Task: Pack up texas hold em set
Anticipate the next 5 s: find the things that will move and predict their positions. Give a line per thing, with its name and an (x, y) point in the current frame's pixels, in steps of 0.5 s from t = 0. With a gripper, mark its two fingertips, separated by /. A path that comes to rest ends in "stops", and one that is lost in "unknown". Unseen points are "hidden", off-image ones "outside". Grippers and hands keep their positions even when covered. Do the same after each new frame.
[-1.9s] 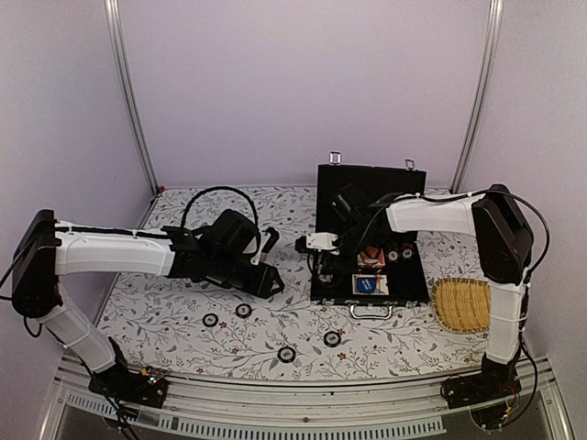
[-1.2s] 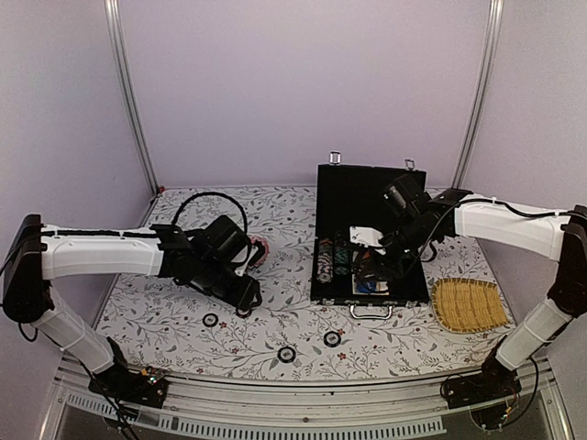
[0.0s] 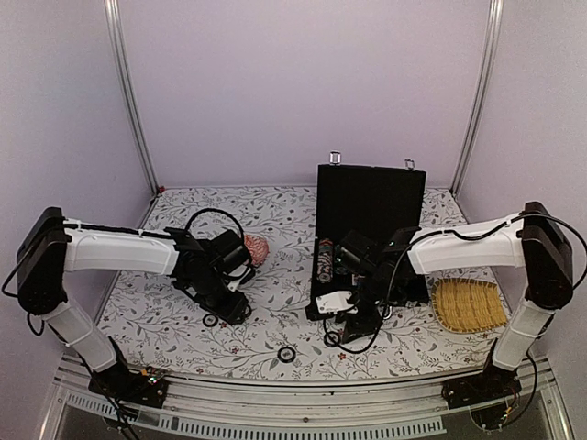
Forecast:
dark poker chip: (332, 339) (332, 339) (332, 339) (333, 338) (336, 331) hidden hidden hidden hidden hidden (407, 255)
left gripper: (236, 324)/(245, 319) (235, 321)/(244, 316) (236, 320)/(245, 315) (237, 319)/(246, 315) (241, 317)/(250, 311) stops
right gripper: (341, 343)/(339, 332) (335, 348)/(334, 334) (328, 347)/(328, 335) (329, 344)/(328, 334) (343, 329)/(341, 319) (394, 272)/(392, 265) (405, 259)/(403, 253) stops

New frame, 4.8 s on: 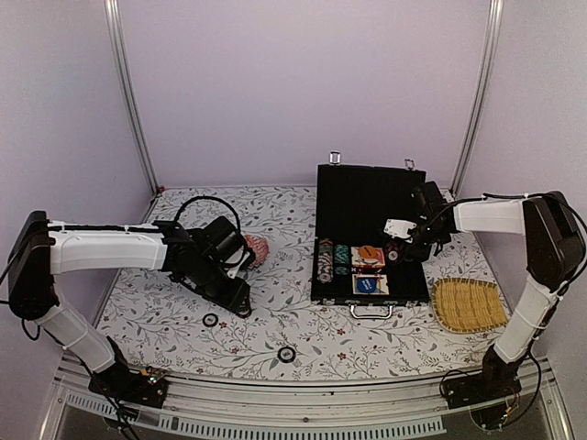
dark poker chip: (287, 354) (287, 354) (287, 354) (287, 354) (287, 354) (287, 354) (287, 354) (287, 354) (295, 345) (314, 324) hidden
left gripper: (242, 314)/(250, 309) (242, 314)/(250, 309) (242, 314)/(250, 309) (235, 307)/(243, 302) (229, 291)/(235, 285) (227, 282)/(231, 275) (228, 283)/(232, 277) stops
right gripper: (407, 260)/(405, 252) (408, 258)/(406, 250) (409, 256)/(407, 248) (359, 284)/(357, 273) (318, 334)/(314, 321) (292, 363)/(288, 349) (284, 361)/(283, 349) (283, 360)/(282, 350) (291, 352)/(290, 342) (325, 323)/(323, 313) (404, 268)/(402, 260)

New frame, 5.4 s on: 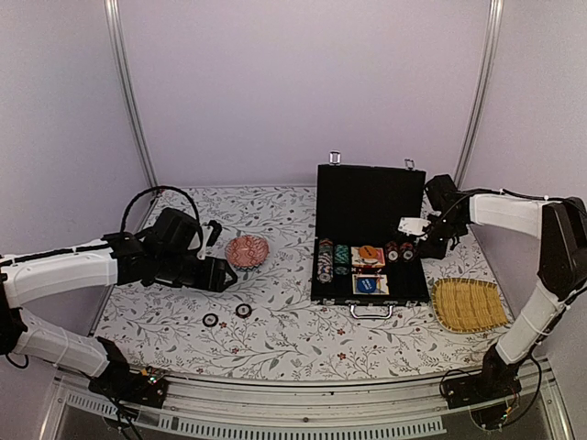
left gripper: (234, 283)/(238, 277) (235, 283)/(238, 277) (235, 284)/(239, 277) (235, 285)/(239, 278) (223, 295)/(229, 290) (234, 304)/(243, 300) (246, 312)/(257, 310) (248, 315)/(259, 313) (243, 318)/(253, 317) stops
right gripper: (419, 256)/(417, 249) (415, 257)/(413, 251) (411, 260)/(409, 253) (408, 263)/(406, 255) (409, 252)/(406, 244) (408, 265)/(405, 258) (407, 279)/(405, 272) stops

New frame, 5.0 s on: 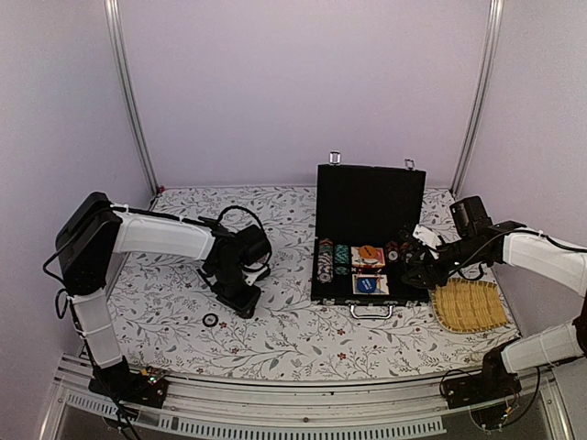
dark poker chip: (210, 320) hidden hidden hidden hidden hidden hidden (338, 349) (338, 349) hidden hidden
left gripper: (243, 318)/(251, 317) (218, 326)/(227, 324) (209, 328)/(217, 327) (209, 326)/(217, 325) (234, 333)/(242, 332) (306, 347)/(314, 346) (323, 342)/(332, 338) (282, 304)/(291, 297) (246, 281)/(251, 273) stops
right gripper: (405, 282)/(402, 275) (405, 282)/(402, 275) (404, 283)/(401, 275) (404, 283)/(401, 276) (404, 283)/(401, 276) (403, 284)/(400, 277) (396, 279)/(394, 270) (367, 291)/(366, 279) (334, 345)/(332, 331) (334, 358)/(331, 345) (332, 355)/(331, 345)

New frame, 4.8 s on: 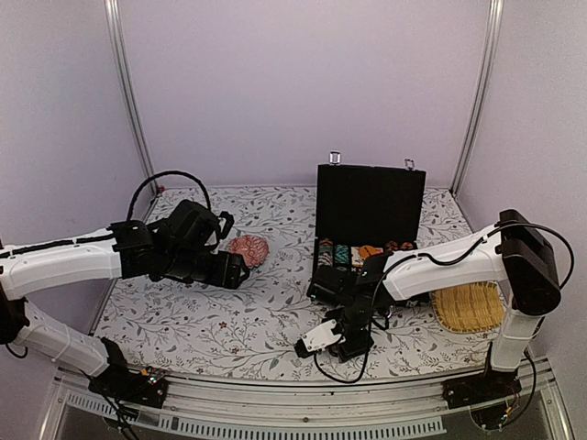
red and black poker chip: hidden hidden hidden (353, 327) hidden hidden hidden hidden (393, 258) stops
dark poker chip: hidden hidden hidden (353, 328) hidden hidden hidden hidden (393, 258) stops
left gripper: (245, 280)/(249, 272) (245, 280)/(249, 272) (245, 280)/(250, 272) (248, 282)/(253, 275) (253, 281)/(258, 274) (254, 280)/(259, 274) (254, 281)/(259, 275) (256, 283)/(262, 277) (258, 284)/(262, 277) (258, 282)/(263, 275) (265, 271)/(270, 263)
right gripper: (332, 355)/(331, 345) (333, 355)/(331, 345) (334, 355)/(332, 345) (352, 335)/(349, 325) (393, 277)/(391, 270) (397, 261)/(396, 254) (392, 259)/(391, 252) (392, 260)/(391, 253) (394, 256)/(393, 248) (404, 233)/(401, 225) (430, 171)/(428, 165)

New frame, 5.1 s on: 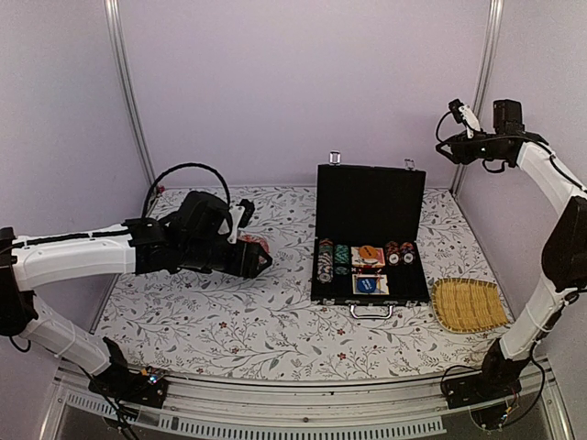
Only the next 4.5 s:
black poker case: (370, 236) (370, 236) (371, 242) (371, 248) (371, 262) (371, 270) (360, 271) (341, 272) stops
left gripper: (268, 267)/(272, 259) (274, 267)/(278, 260) (276, 272)/(280, 265) (277, 277)/(282, 270) (295, 274)/(300, 268) (310, 274)/(314, 269) (308, 280)/(312, 273) (294, 290)/(299, 283) (289, 311)/(295, 305) (290, 320)/(297, 314)
right gripper: (438, 150)/(437, 145) (430, 170)/(430, 166) (427, 181)/(426, 176) (423, 191)/(421, 186) (422, 226)/(420, 220) (422, 253)/(420, 244) (413, 261)/(411, 249) (398, 260)/(396, 251) (398, 266)/(397, 260) (393, 283)/(391, 276)

